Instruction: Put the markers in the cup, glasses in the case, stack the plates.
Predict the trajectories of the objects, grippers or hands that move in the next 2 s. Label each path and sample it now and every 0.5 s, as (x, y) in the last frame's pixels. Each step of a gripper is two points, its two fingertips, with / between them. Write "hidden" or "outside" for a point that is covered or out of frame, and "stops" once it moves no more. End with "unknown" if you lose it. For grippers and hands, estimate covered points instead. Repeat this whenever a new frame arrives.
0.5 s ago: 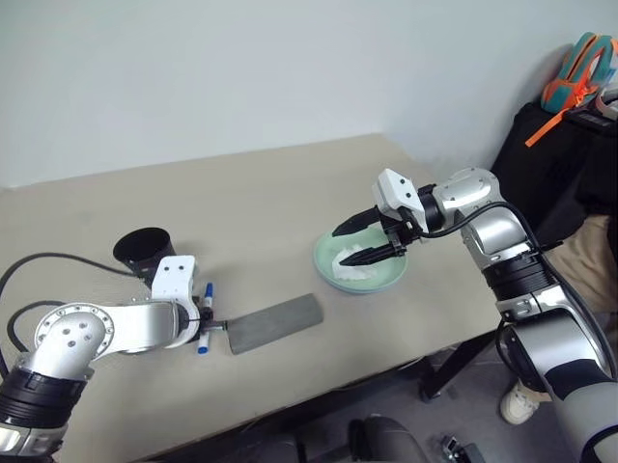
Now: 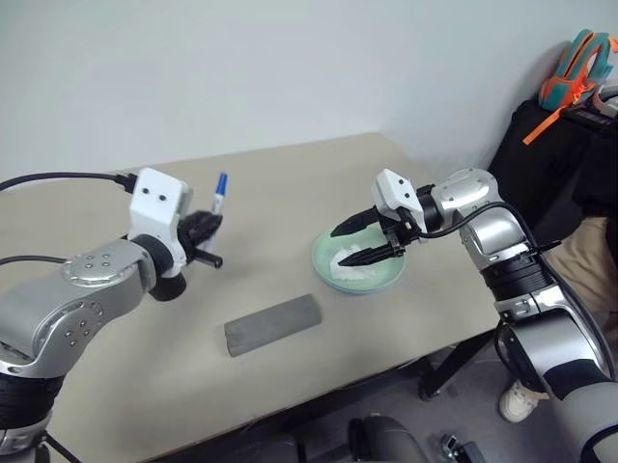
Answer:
white marker with blue cap: (215, 214) (157, 196) (133, 200) (128, 206) hidden
left gripper: (210, 213)/(222, 217) (152, 195)/(165, 197) (127, 199)/(141, 201) (122, 204)/(136, 206) (116, 204)/(151, 210)

